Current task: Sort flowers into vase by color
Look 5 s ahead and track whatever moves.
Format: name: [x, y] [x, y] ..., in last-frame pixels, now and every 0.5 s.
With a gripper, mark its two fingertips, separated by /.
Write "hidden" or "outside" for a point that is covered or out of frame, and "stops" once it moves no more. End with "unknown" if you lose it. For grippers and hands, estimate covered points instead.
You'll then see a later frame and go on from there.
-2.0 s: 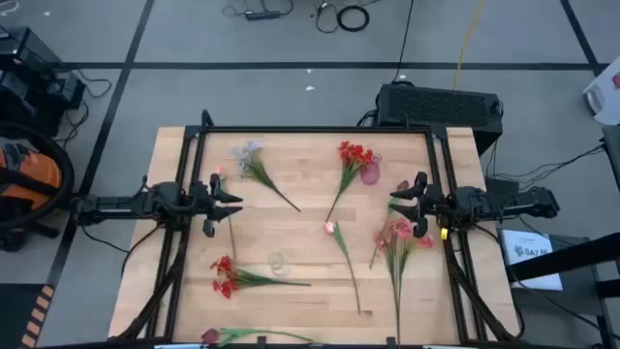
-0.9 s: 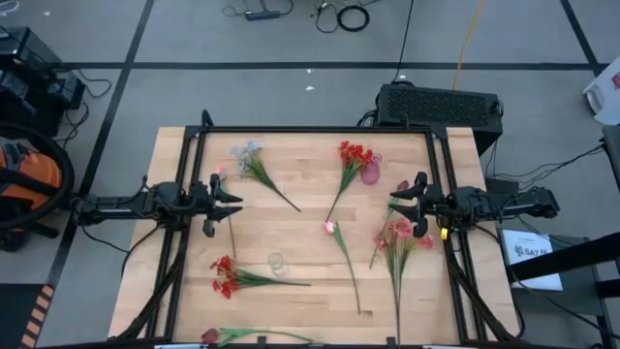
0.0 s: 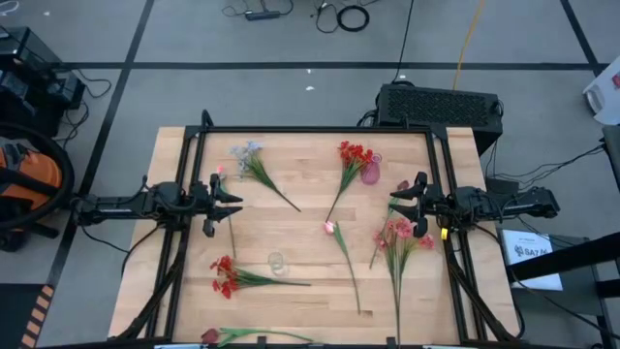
robot's left gripper: [243, 201]/[242, 209] [243, 201]/[242, 209] [243, 201]/[242, 209] [243, 201]/[242, 208] [237, 184]/[237, 191] [243, 175]/[246, 179] [256, 157]/[261, 160] [261, 168]/[267, 168] [265, 175]/[273, 174] [258, 178]/[271, 171] [256, 185]/[269, 177]

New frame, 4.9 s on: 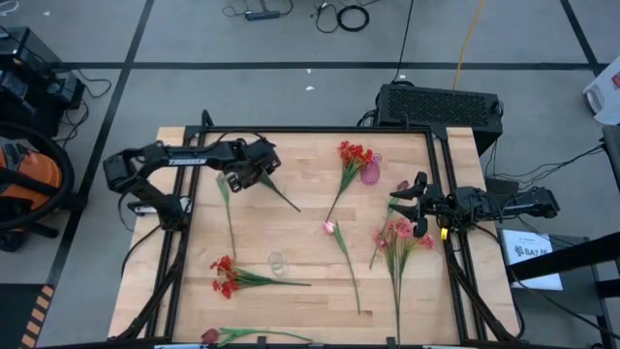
blue flower bunch: [260, 172] [260, 172] [261, 173] [270, 167] [288, 151] [306, 135] [290, 152] [252, 191] [249, 208] [247, 224] [263, 241]
robot's left gripper: [257, 182]/[269, 174] [256, 187]/[269, 181] [261, 183]/[269, 178] [274, 176]/[275, 175] [296, 136]/[297, 136] [312, 145]/[313, 145] [295, 164]/[295, 165] [273, 206]/[273, 207] [261, 221]/[261, 222] [262, 239]/[262, 239] [273, 249]/[272, 250]

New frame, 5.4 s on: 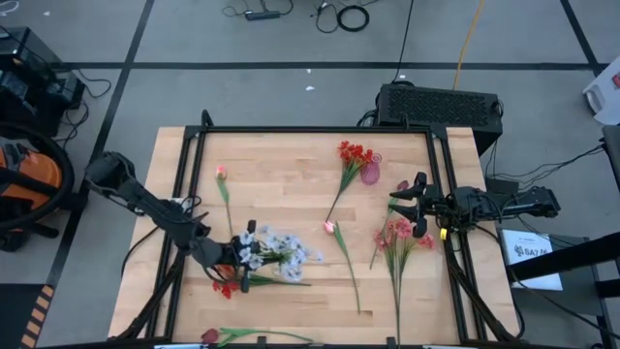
blue flower bunch: [279, 255] [281, 261] [285, 263] [295, 250] stops
robot's left gripper: [282, 259]/[282, 259] [283, 255]/[282, 264] [280, 259]/[278, 271] [264, 238]/[263, 250] [258, 220]/[259, 231] [260, 201]/[264, 211] stops
robot's right gripper: [388, 206]/[389, 196] [388, 206]/[389, 196] [388, 206]/[389, 196] [388, 206]/[389, 196] [388, 206]/[389, 196] [388, 206]/[389, 196] [388, 206]/[389, 196] [389, 204]/[390, 194] [385, 189]/[390, 181] [397, 196]/[407, 196] [391, 202]/[401, 202]

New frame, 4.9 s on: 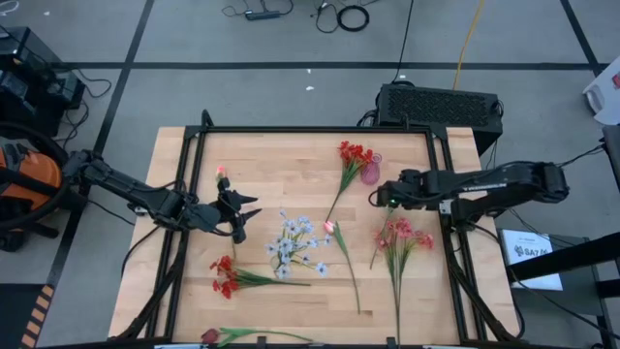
dark purple tulip: [390, 215] [390, 215] [392, 205] [397, 178] [406, 143] [404, 118] [398, 110] [387, 115] [382, 130] [380, 133] [377, 130]
robot's right gripper: [392, 201]/[402, 201] [387, 204]/[393, 205] [390, 201]/[390, 201] [394, 176]/[394, 176] [400, 143]/[400, 143] [401, 118]/[401, 118] [393, 109]/[393, 109] [379, 117]/[380, 117] [378, 132]/[379, 132] [375, 135]/[378, 132] [376, 141]/[383, 133]

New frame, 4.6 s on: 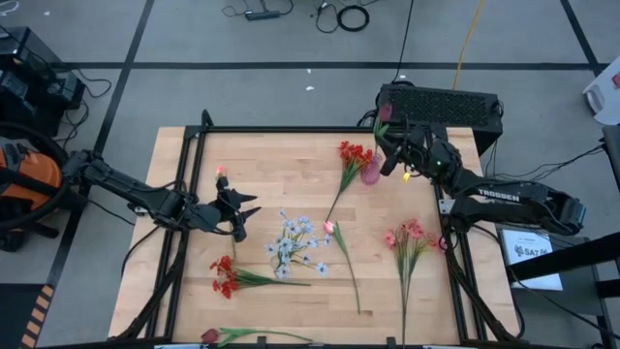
robot's left gripper: [257, 197]/[261, 207] [257, 198]/[261, 207] [257, 198]/[261, 207] [257, 196]/[261, 205] [256, 198]/[261, 204] [246, 193]/[253, 195] [219, 189]/[228, 189] [217, 197]/[226, 197] [221, 199]/[230, 199] [222, 200]/[230, 201] [231, 197]/[232, 197]
robot's right gripper: [374, 136]/[378, 132] [380, 140]/[388, 132] [397, 152]/[405, 149] [414, 170]/[421, 169] [420, 177]/[425, 176] [420, 176]/[425, 176] [417, 172]/[422, 172] [413, 174]/[419, 173] [409, 182]/[414, 182] [404, 202]/[409, 200] [410, 220]/[413, 215]

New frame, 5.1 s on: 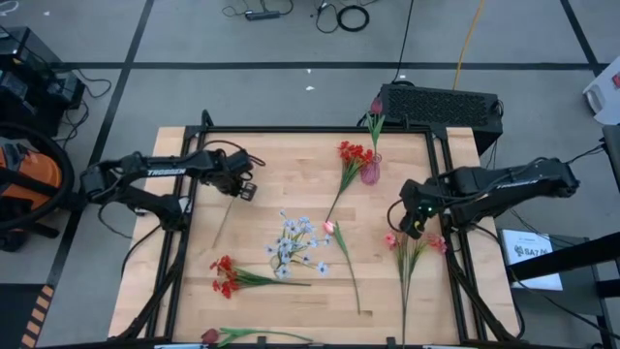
pink tulip: [232, 198] [243, 173] [246, 175] [247, 203] [260, 220] [272, 236] [274, 244] [280, 244] stops
robot's left gripper: [236, 192]/[237, 192] [254, 167]/[254, 168] [254, 173]/[254, 173] [255, 214]/[255, 215] [266, 224]/[266, 225] [279, 239]/[279, 239] [280, 246]/[281, 250] [277, 245]/[279, 252] [268, 235]/[271, 245] [252, 238]/[254, 248] [239, 246]/[241, 254]
robot's right gripper: [406, 218]/[408, 214] [389, 235]/[389, 229] [387, 252]/[387, 246] [389, 258]/[389, 252] [388, 259]/[388, 253] [388, 259]/[387, 253] [388, 259]/[387, 253] [387, 259]/[386, 253] [387, 259]/[387, 253] [377, 256]/[377, 251] [370, 242]/[373, 239]

